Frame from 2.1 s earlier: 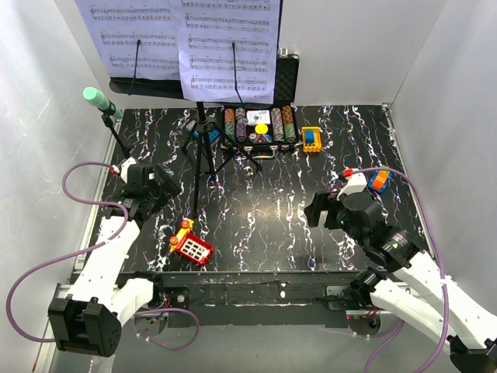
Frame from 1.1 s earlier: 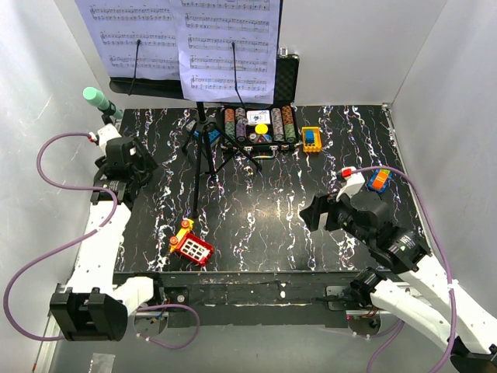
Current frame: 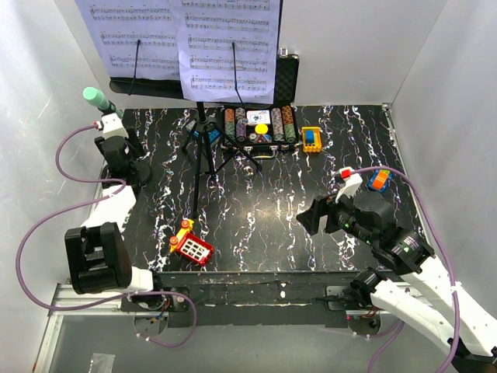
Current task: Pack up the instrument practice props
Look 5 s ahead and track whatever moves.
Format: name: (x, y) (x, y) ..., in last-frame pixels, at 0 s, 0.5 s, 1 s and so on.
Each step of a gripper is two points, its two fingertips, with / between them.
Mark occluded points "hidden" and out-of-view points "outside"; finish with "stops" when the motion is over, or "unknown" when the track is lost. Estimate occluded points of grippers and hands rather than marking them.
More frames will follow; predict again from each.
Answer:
mint green toy microphone: (101, 102) (101, 102) (104, 100) (108, 102) (79, 137) (92, 154) (123, 154) (170, 148) (224, 154) (254, 174) (245, 168)
black round-base microphone stand: (130, 155) (130, 155) (131, 156) (132, 159) (124, 174) (149, 195) (177, 207) (207, 208) (235, 210) (246, 215) (246, 205)
robot's left gripper: (113, 146)/(130, 140) (117, 144)/(131, 140) (118, 138)/(124, 137) (120, 141)/(123, 140) (109, 163)/(113, 161) (138, 177)/(142, 176) (170, 193)/(173, 194) (183, 171)/(186, 172) (252, 204)/(254, 207) (251, 193)/(253, 196) (250, 190)/(253, 192)
robot's right gripper: (297, 216)/(319, 208) (298, 215)/(320, 207) (298, 215)/(319, 207) (299, 216)/(321, 208) (297, 218)/(318, 210) (296, 215)/(317, 208) (292, 215)/(313, 208) (288, 220)/(308, 211) (293, 223)/(312, 213) (299, 225)/(319, 215) (296, 221)/(316, 213)

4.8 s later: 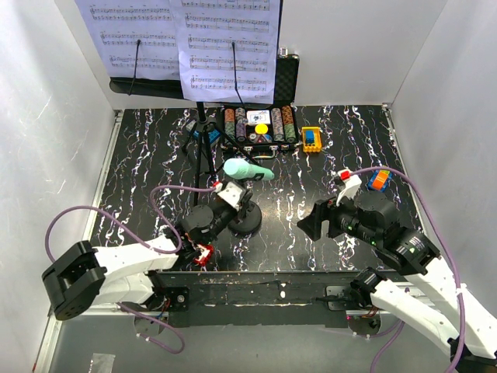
mint green toy microphone: (247, 170) (242, 163) (252, 157) (255, 156) (255, 157) (255, 157) (247, 159) (246, 165) stops
robot's left gripper: (249, 190)/(252, 192) (247, 188)/(250, 190) (248, 183)/(259, 190) (239, 176)/(254, 185) (245, 171)/(259, 180) (249, 172)/(255, 176) (246, 173)/(252, 177) (240, 180)/(246, 184) (245, 179)/(252, 183) stops
robot's right gripper: (298, 222)/(318, 214) (295, 220)/(315, 212) (296, 218)/(317, 211) (296, 218)/(317, 211) (295, 218)/(317, 211) (288, 220)/(309, 213) (270, 213)/(284, 212) (252, 211)/(263, 212) (250, 208)/(255, 209) stops

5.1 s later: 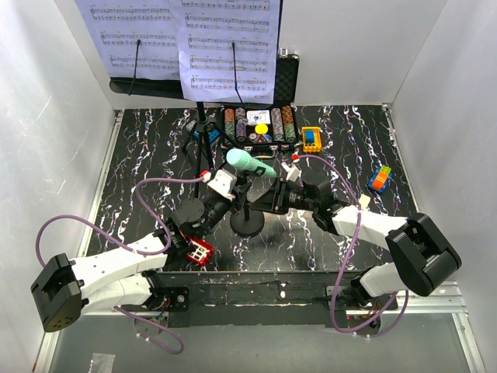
mint green toy microphone: (249, 163) (252, 162) (260, 161) (266, 161) (264, 162) (264, 163) (265, 164) (265, 166) (265, 167) (265, 167) (271, 168)
black round-base microphone stand: (247, 205) (248, 205) (252, 205) (256, 206) (257, 207) (258, 207) (259, 208) stops
robot's left gripper: (245, 178)/(251, 182) (246, 178)/(252, 182) (252, 178)/(259, 181) (256, 190)/(258, 192) (255, 190)/(257, 192) (255, 190)/(257, 191) (256, 192)/(258, 193) (256, 192)/(258, 194) (256, 193)/(258, 194) (256, 193)/(258, 195) (260, 195)/(263, 196)
robot's right gripper: (251, 205)/(253, 206) (253, 206)/(253, 206) (259, 206)/(259, 206) (265, 207)/(265, 207) (264, 222)/(284, 208) (270, 216)/(286, 213) (263, 205)/(269, 213) (261, 207)/(264, 216) (262, 207)/(263, 214) (262, 208)/(263, 212) (266, 213)/(270, 212)

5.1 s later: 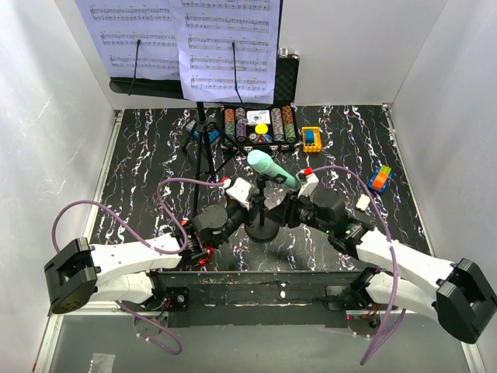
mint green toy microphone: (272, 169) (276, 169) (278, 169) (278, 170) (279, 170) (280, 169) (280, 170) (280, 171) (281, 173) (283, 175) (287, 176)
black round-base microphone stand: (262, 211) (265, 212) (267, 213) (267, 214) (267, 214) (268, 214) (268, 214) (269, 215) (269, 216) stops
robot's left gripper: (261, 195)/(263, 196) (265, 196)/(267, 197) (266, 197)/(268, 198) (267, 197)/(269, 198) (267, 197)/(269, 199) (269, 198)/(271, 199) (268, 199)/(270, 200) (269, 200)/(271, 201) (270, 201)/(272, 202) (261, 207)/(272, 213) (257, 194)/(273, 204)
robot's right gripper: (266, 213)/(270, 212) (269, 218)/(276, 213) (268, 225)/(288, 211) (276, 219)/(288, 220) (272, 219)/(276, 220) (271, 217)/(276, 217) (273, 214)/(273, 214) (275, 217)/(275, 217) (272, 224)/(284, 214) (280, 224)/(296, 212) (291, 230)/(307, 219)

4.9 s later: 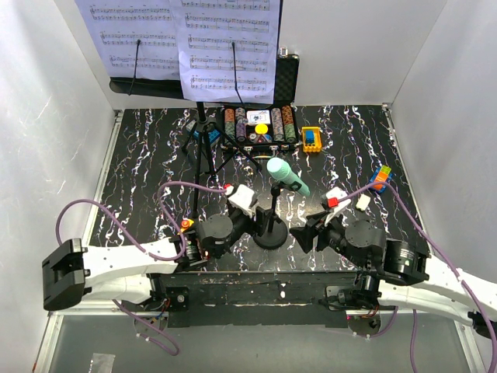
mint green toy microphone: (287, 176) (287, 176) (287, 176) (282, 181) (278, 193) (279, 197) (281, 197) (283, 198) (283, 197) (289, 195) (316, 182)
robot's left gripper: (257, 199)/(272, 208) (268, 181)/(286, 195) (276, 183)/(283, 188) (270, 191)/(277, 196) (266, 201)/(273, 205) (271, 207)/(277, 211) (272, 207)/(278, 211) (275, 208)/(281, 212) stops
robot's right gripper: (290, 229)/(305, 217) (292, 232)/(308, 221) (293, 234)/(308, 223) (287, 235)/(304, 225) (287, 224)/(303, 219) (291, 226)/(307, 220) (287, 220)/(305, 209) (277, 204)/(293, 189) (276, 197)/(285, 188) (280, 194)/(290, 186) (311, 175)/(324, 171)

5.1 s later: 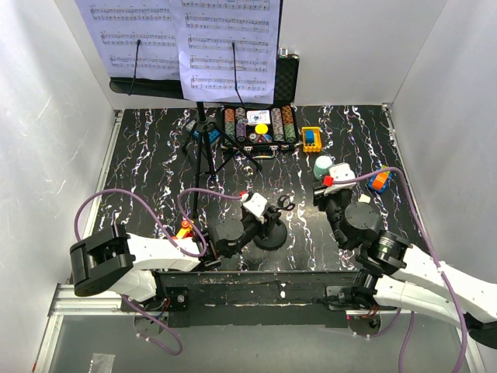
mint green toy microphone: (322, 180) (325, 190) (325, 200) (325, 203) (324, 205) (325, 207) (326, 209) stops
black round-base microphone stand: (273, 225) (273, 230) (274, 236) (275, 238) (277, 239) (277, 239) (277, 239) (277, 239) (277, 240) (272, 242) (245, 217)
robot's left gripper: (274, 210)/(280, 215) (266, 209)/(281, 220) (254, 212)/(277, 230) (261, 210)/(283, 227) (264, 207)/(288, 226) (257, 204)/(280, 223) (252, 232)/(267, 253) (275, 228)/(288, 248) (281, 231)/(287, 241) (279, 234)/(282, 238) (218, 193)/(223, 194)
robot's right gripper: (315, 176)/(328, 172) (318, 192)/(331, 189) (317, 197)/(329, 193) (316, 201)/(328, 197) (316, 201)/(328, 198) (317, 202)/(329, 199) (317, 205)/(328, 201) (319, 208)/(330, 204) stops

